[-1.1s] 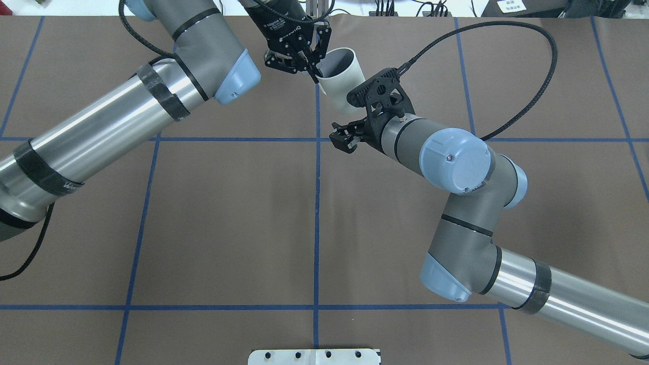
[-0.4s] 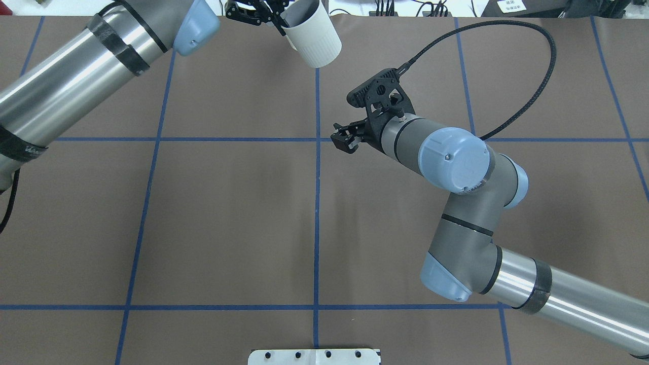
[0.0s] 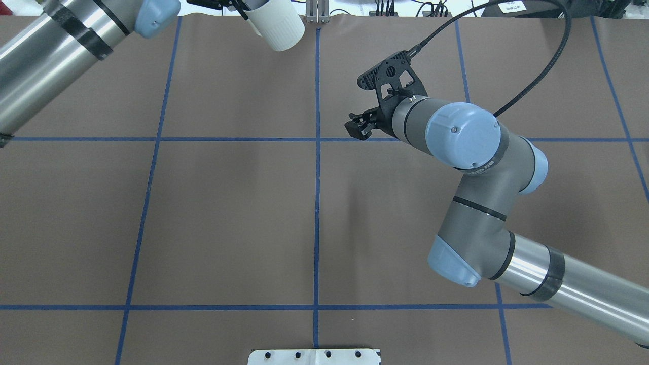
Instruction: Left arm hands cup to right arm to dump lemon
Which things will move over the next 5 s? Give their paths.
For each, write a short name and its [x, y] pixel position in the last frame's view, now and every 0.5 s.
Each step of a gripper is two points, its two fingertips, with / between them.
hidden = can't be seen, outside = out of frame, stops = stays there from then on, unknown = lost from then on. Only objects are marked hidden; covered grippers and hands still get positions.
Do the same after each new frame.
white mug: [273, 18] [227, 5] [170, 45] [113, 91] [57, 141] [36, 175] [39, 180] [42, 186] [45, 192] stops
robot's left gripper: [248, 17]/[250, 16] [201, 2]/[202, 1] [156, 37]/[157, 36] [88, 88]/[89, 87] [27, 134]/[29, 134] [8, 169]/[10, 169] [15, 179]/[17, 179] [18, 181]/[19, 181] [16, 179]/[29, 179] outside outside
robot's right gripper: [352, 117]/[387, 95] [393, 100]/[428, 80] [458, 74]/[496, 60] [532, 72]/[577, 56] [605, 98]/outside outside outside outside outside outside outside

